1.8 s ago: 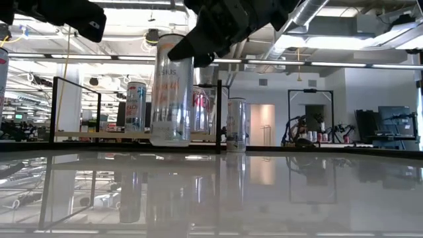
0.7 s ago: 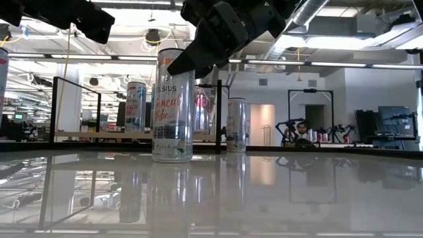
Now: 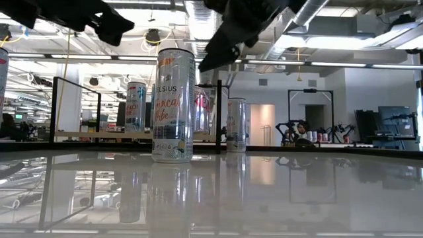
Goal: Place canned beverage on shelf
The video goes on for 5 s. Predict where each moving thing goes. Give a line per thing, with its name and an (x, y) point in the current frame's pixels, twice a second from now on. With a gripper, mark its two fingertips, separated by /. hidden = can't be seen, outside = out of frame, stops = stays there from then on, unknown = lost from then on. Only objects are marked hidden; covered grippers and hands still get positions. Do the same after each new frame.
white Celsius Tropical Vibe can: (174, 106) (174, 106) (174, 106) (174, 106) (174, 106) (172, 105) (161, 97) (140, 74) (120, 75) (107, 81) (99, 90)
robot's left gripper: (134, 24)/(111, 7) (166, 33)/(143, 17) (185, 36)/(161, 17) (196, 51)/(174, 35) (201, 71)/(176, 57) (199, 71)/(184, 62) (186, 57)/(175, 47) (156, 46)/(155, 37) (129, 55)/(133, 51) (117, 60)/(123, 59) (107, 69)/(116, 70)
robot's right gripper: (207, 55)/(200, 73) (250, 50)/(238, 70) (259, 51)/(246, 69) (259, 50)/(247, 69) (256, 50)/(245, 69) (256, 50)/(245, 69) (262, 50)/(250, 69) (257, 86)/(247, 99) (252, 83)/(242, 96) (244, 76)/(236, 91) (241, 73)/(232, 88)

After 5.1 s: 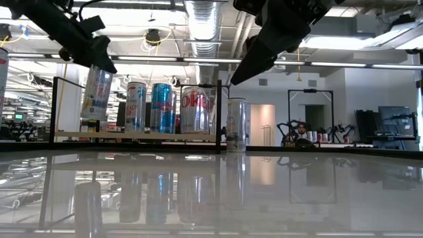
white Celsius Tropical Vibe can: (97, 91) (107, 93) (105, 100) (104, 102) stops
robot's left gripper: (108, 69)/(116, 70) (116, 74)/(124, 74) (117, 80)/(124, 80) (116, 84)/(122, 84) (117, 84)/(124, 83) (118, 72)/(126, 70) (133, 54)/(136, 47) (132, 51)/(132, 49) (124, 65)/(124, 65) (115, 90)/(115, 90) (111, 101)/(111, 101)
robot's right gripper: (241, 73)/(232, 87) (243, 73)/(233, 88) (249, 75)/(237, 89) (249, 76)/(237, 89) (251, 75)/(238, 89) (251, 75)/(238, 90) (252, 80)/(242, 94) (265, 91)/(255, 94) (279, 80)/(270, 89) (271, 108)/(266, 104) (264, 113)/(260, 106)

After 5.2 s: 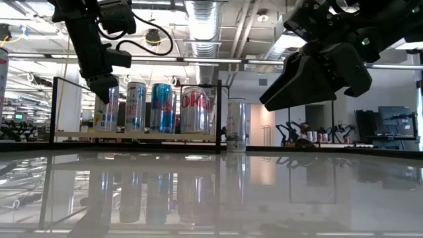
robot's left gripper: (109, 101)/(109, 101) (107, 102)/(107, 102) (102, 104)/(102, 104) (101, 111)/(101, 111) (101, 109)/(101, 109) (102, 109)/(102, 109) (107, 98)/(107, 98) (107, 62)/(107, 62) (130, 7)/(130, 7) (134, 6)/(132, 2) (135, 13)/(133, 6)
robot's right gripper: (264, 113)/(260, 106) (263, 113)/(259, 106) (263, 113)/(259, 106) (263, 112)/(259, 106) (264, 113)/(259, 107) (264, 113)/(259, 107) (260, 106)/(256, 102) (251, 92)/(252, 95) (239, 80)/(250, 82) (242, 86)/(250, 92) (238, 95)/(244, 99)

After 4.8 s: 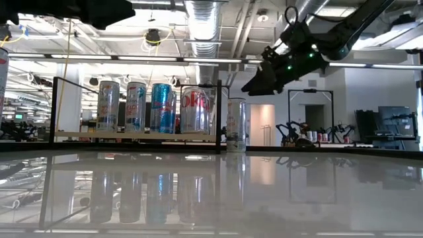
white Celsius Tropical Vibe can: (236, 125) (236, 125) (236, 125) (241, 124) (226, 112) (211, 99) (196, 90) (184, 93) (181, 95) (182, 98) (182, 100)
robot's left gripper: (135, 12)/(133, 6) (135, 15)/(133, 8) (135, 18)/(133, 11) (135, 19)/(133, 12) (136, 19)/(132, 10) (139, 23)/(133, 10) (144, 32)/(139, 21) (145, 27)/(138, 16) (144, 27)/(137, 16) (144, 26)/(135, 13) (140, 18)/outside
robot's right gripper: (241, 93)/(248, 98) (232, 97)/(239, 100) (228, 111)/(235, 114) (231, 109)/(236, 111) (251, 72)/(246, 79) (243, 34)/(231, 46) (186, 54)/(182, 65) (176, 44)/(173, 58) (176, 53)/(174, 69) (182, 55)/(177, 73) (241, 82)/(231, 101)

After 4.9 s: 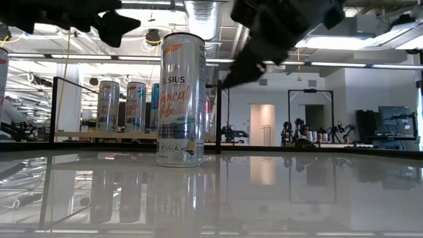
white Celsius Tropical Vibe can: (182, 100) (182, 100) (182, 100) (182, 100) (182, 100) (182, 100) (182, 100) (182, 100) (175, 89) (159, 61) (139, 65)
robot's left gripper: (141, 23)/(123, 5) (162, 12)/outside (186, 5)/outside (206, 4)/outside (208, 32)/(185, 9) (209, 50)/(187, 31) (208, 55)/(185, 37) (207, 54)/(186, 38) (204, 47)/(190, 34) (179, 16)/(169, 3) (149, 37)/(148, 32)
robot's right gripper: (228, 74)/(219, 92) (251, 93)/(240, 109) (256, 101)/(244, 115) (255, 100)/(243, 114) (255, 100)/(243, 114) (255, 99)/(243, 114) (255, 99)/(243, 114) (255, 100)/(243, 114) (255, 100)/(243, 114) (255, 99)/(243, 113) (248, 99)/(239, 113)

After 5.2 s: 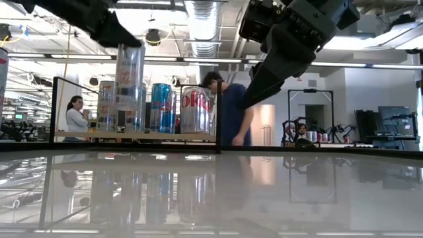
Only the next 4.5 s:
white Celsius Tropical Vibe can: (130, 75) (126, 87) (124, 97) (128, 103) (123, 101) (123, 101) (123, 101) (123, 101) (120, 101) (110, 102)
robot's left gripper: (141, 47)/(142, 44) (133, 62)/(137, 60) (134, 76)/(138, 73) (137, 83)/(142, 81) (137, 84)/(141, 81) (141, 75)/(145, 71) (147, 57)/(151, 56) (146, 75)/(146, 76) (137, 83)/(137, 83) (123, 86)/(123, 86)

